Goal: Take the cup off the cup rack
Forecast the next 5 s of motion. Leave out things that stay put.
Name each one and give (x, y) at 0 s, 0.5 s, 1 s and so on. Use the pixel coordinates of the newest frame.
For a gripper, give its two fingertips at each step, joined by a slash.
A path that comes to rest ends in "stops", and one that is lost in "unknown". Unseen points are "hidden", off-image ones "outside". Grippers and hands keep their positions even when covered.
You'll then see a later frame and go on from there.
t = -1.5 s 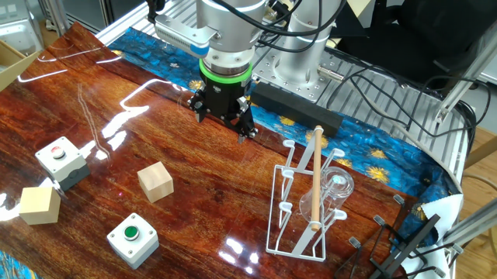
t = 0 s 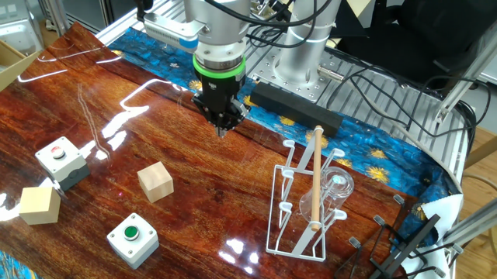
black robot gripper: (220, 136)/(223, 138) (220, 137)/(223, 138) (220, 137)/(223, 139) (220, 137)/(223, 139) (225, 136)/(228, 137) (228, 138)/(232, 139) (218, 148)/(222, 150) (214, 153)/(217, 155) (212, 154)/(216, 155) (202, 166)/(205, 167) (200, 170)/(203, 171)

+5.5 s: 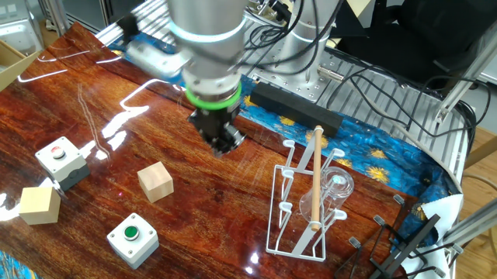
black robot gripper: (217, 156)/(220, 157) (223, 149)/(227, 151) (229, 142)/(232, 144) (236, 133)/(239, 134) (239, 127)/(242, 129) (238, 128)/(241, 129) (221, 146)/(224, 148) (203, 167)/(206, 168) (197, 174)/(201, 175) stops

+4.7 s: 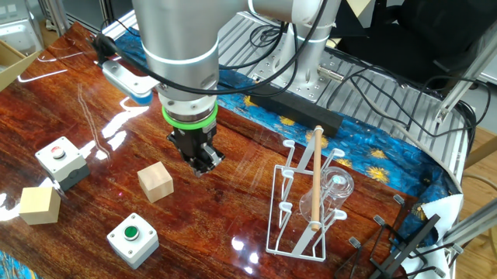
black robot gripper: (196, 175)/(200, 177) (196, 175)/(200, 176) (196, 175)/(200, 176) (196, 175)/(200, 177) (196, 175)/(200, 176) (196, 174)/(200, 176) (192, 178)/(196, 179) (186, 183)/(190, 185) (180, 189)/(183, 191) stops

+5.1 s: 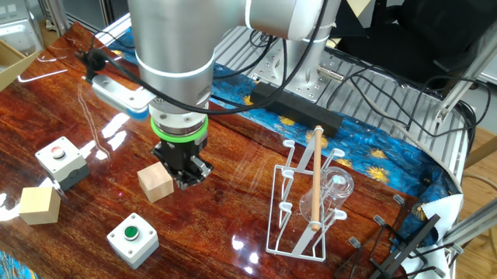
black robot gripper: (180, 188)/(184, 189) (180, 188)/(184, 189) (180, 189)/(184, 191) (181, 187)/(185, 189) (185, 187)/(189, 188) (176, 174)/(196, 188) (196, 162)/(223, 178) (222, 154)/(245, 169) (250, 146)/(280, 166) (268, 142)/(300, 163) (286, 132)/(324, 156)

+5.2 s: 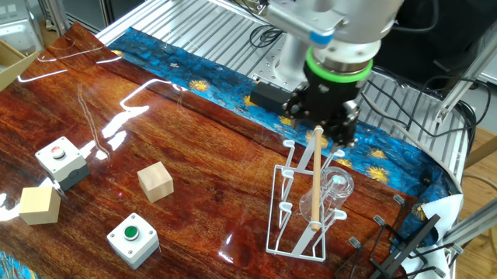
black robot gripper: (294, 127)/(334, 152) (312, 125)/(353, 151) (322, 128)/(361, 155) (321, 137)/(360, 162) (321, 143)/(358, 168) (323, 150)/(358, 176) (323, 153)/(357, 182) (323, 157)/(356, 188) (324, 160)/(354, 190) (323, 163)/(351, 194) (322, 165)/(348, 197)

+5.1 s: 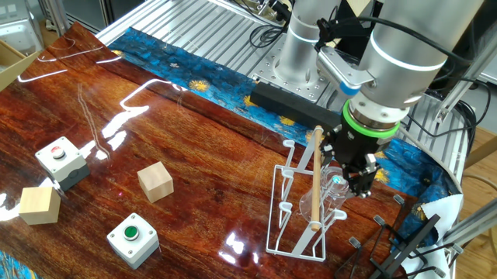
clear glass cup: (326, 195) (326, 195) (325, 194) (325, 194) (325, 193) (325, 193) (325, 192) (326, 191) (329, 185) (334, 177) (336, 170)
black robot gripper: (322, 165)/(348, 197) (322, 167)/(346, 201) (322, 167)/(345, 201) (322, 170)/(342, 203) (321, 170)/(342, 203) (322, 170)/(343, 201) (322, 170)/(343, 199) (323, 170)/(344, 198) (326, 163)/(348, 193) (330, 153)/(354, 185) (332, 143)/(358, 176)

